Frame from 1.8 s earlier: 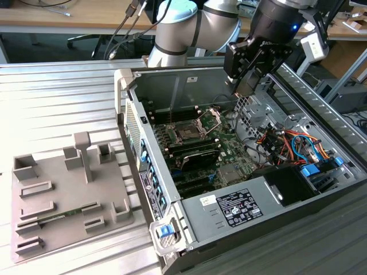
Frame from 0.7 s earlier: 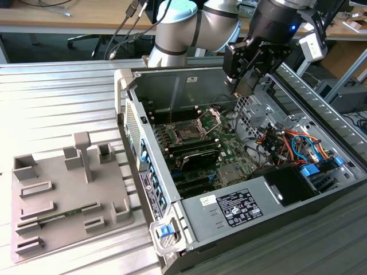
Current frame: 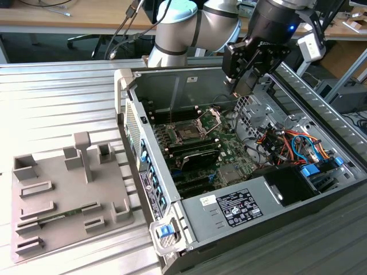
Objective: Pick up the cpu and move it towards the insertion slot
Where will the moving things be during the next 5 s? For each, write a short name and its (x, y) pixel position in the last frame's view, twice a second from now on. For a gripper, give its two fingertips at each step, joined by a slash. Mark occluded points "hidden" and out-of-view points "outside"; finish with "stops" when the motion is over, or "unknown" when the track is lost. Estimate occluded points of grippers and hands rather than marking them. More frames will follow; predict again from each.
square CPU chip: (242, 89) (242, 89) (241, 89) (240, 88) (239, 88) (238, 87) (238, 87) stops

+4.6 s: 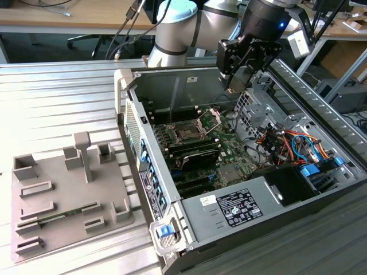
square CPU chip: (236, 85) (236, 85) (235, 84) (235, 83) (234, 83) (233, 82) (233, 81) (232, 80) stops
gripper: (241, 88)/(224, 91) (241, 88)/(224, 91) (240, 86)/(223, 90) (239, 86)/(223, 89) (239, 86)/(222, 89) (238, 85)/(222, 88) (238, 84)/(221, 87) (237, 84)/(221, 87) stops

